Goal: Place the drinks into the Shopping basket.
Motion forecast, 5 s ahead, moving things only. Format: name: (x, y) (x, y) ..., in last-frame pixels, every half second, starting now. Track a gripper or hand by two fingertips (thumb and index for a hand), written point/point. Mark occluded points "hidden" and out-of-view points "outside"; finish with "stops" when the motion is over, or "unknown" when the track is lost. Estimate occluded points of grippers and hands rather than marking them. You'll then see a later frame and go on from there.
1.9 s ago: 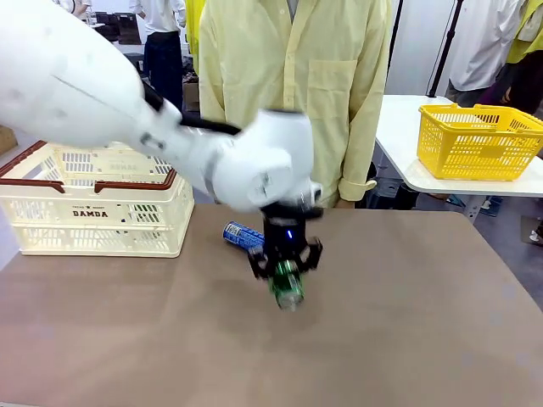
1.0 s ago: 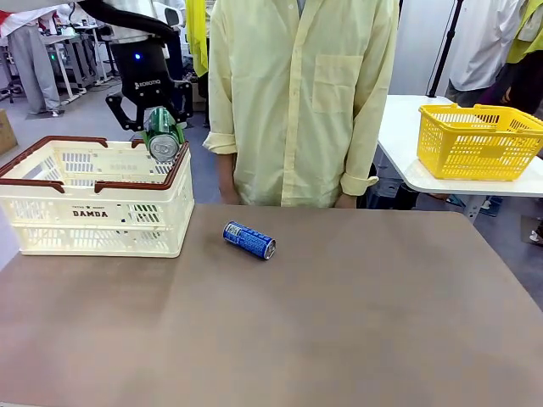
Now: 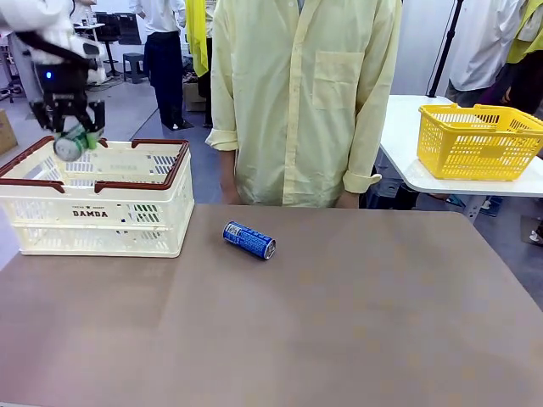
green drink can: (75, 142) (62, 166) (66, 169) (71, 165) (79, 161) (80, 172) (78, 184) hidden hidden hidden hidden
hand on the left: (243, 210)/(238, 222) (243, 210)/(238, 222) (244, 211)/(239, 223) (243, 212)/(238, 224) (242, 212)/(237, 224) (241, 212)/(236, 223) (240, 211)/(235, 223) (239, 211)/(234, 223) (237, 212)/(232, 224) (231, 213)/(226, 225) (221, 213)/(216, 225)
hand on the right: (335, 209)/(340, 220) (336, 209)/(341, 220) (333, 209)/(338, 220) (333, 209)/(338, 220) (332, 210)/(337, 221) (332, 210)/(337, 221) (331, 209)/(336, 220) (330, 209)/(335, 220) (327, 209)/(332, 220) (321, 209)/(326, 220) (310, 209)/(315, 220)
robot's left gripper: (93, 147)/(69, 147) (79, 172)/(55, 178) (82, 174)/(58, 181) (89, 167)/(67, 173) (97, 154)/(76, 159) (94, 180)/(73, 185) (93, 190)/(70, 194) (96, 173)/(62, 179) (72, 128)/(45, 154) outside/(2, 194) outside/(0, 176)

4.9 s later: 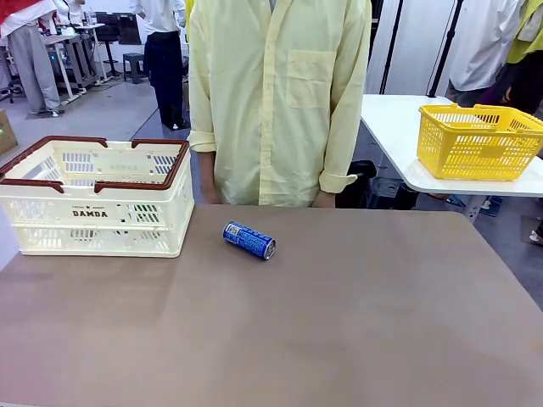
hand on the left: (222, 213)/(217, 225) (215, 213)/(209, 225) (212, 213)/(207, 225) (215, 213)/(210, 225) outside outside (243, 211)/(238, 223) stops
hand on the right: (311, 209)/(316, 220) (304, 209)/(309, 220) (302, 208)/(307, 219) (305, 208)/(310, 219) (315, 207)/(320, 218) (328, 209)/(333, 220) (333, 210)/(339, 221) stops
robot's left gripper: outside/(0, 177) outside/(2, 176) (120, 110)/(102, 142) (260, 222)/(222, 210) (265, 229)/(227, 215) (261, 219)/(223, 217) (276, 210)/(240, 212) (280, 209)/(245, 210) (282, 219)/(254, 210) (269, 216)/(249, 203) (269, 216)/(249, 203)

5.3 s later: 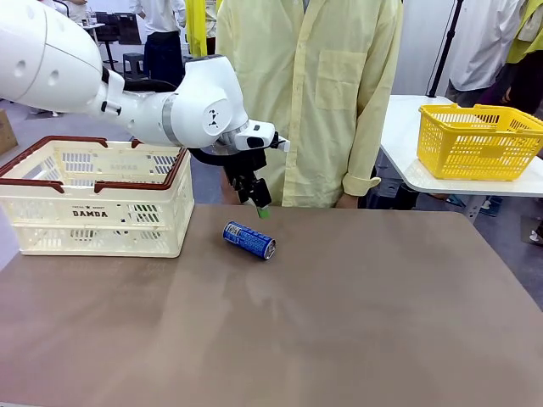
blue drink can: (249, 240) (249, 240) (249, 240) (248, 241) (248, 242) (248, 242) (229, 224) (182, 178) (134, 131) (106, 120) (89, 131)
robot's left gripper: (264, 217)/(247, 202) (255, 232)/(257, 214) (244, 232)/(259, 211) (240, 253)/(255, 231) (240, 264)/(254, 242) (243, 262)/(253, 245) (252, 252)/(257, 240) (253, 191)/(250, 180) (167, 126)/(153, 121) (108, 131)/(89, 129) (97, 147)/(78, 144)

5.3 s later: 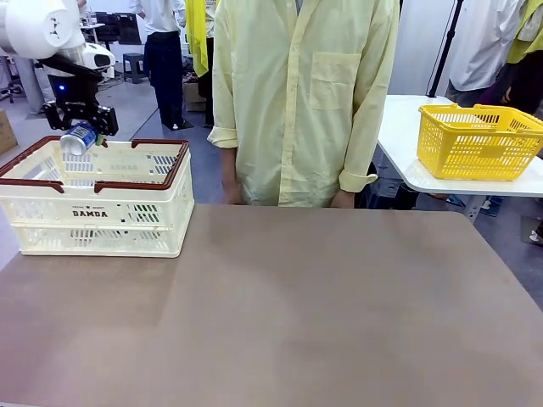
blue drink can: (80, 138) (71, 158) (56, 180) (60, 183) (62, 186) hidden hidden hidden hidden hidden hidden
hand on the right: (330, 209)/(335, 220) (330, 209)/(335, 220) (331, 209)/(336, 220) (333, 209)/(338, 220) (333, 208)/(338, 219) (333, 208)/(338, 219) (333, 206)/(339, 216) (338, 208)/(343, 219) (336, 209)/(341, 220) (336, 209)/(341, 220) (307, 174)/(308, 180)
robot's left gripper: (100, 148)/(82, 145) (85, 164)/(67, 161) (75, 188)/(57, 187) (75, 195)/(58, 194) (83, 191)/(55, 190) (99, 178)/(68, 180) (96, 127)/(77, 145) (11, 82)/(29, 128) outside outside outside

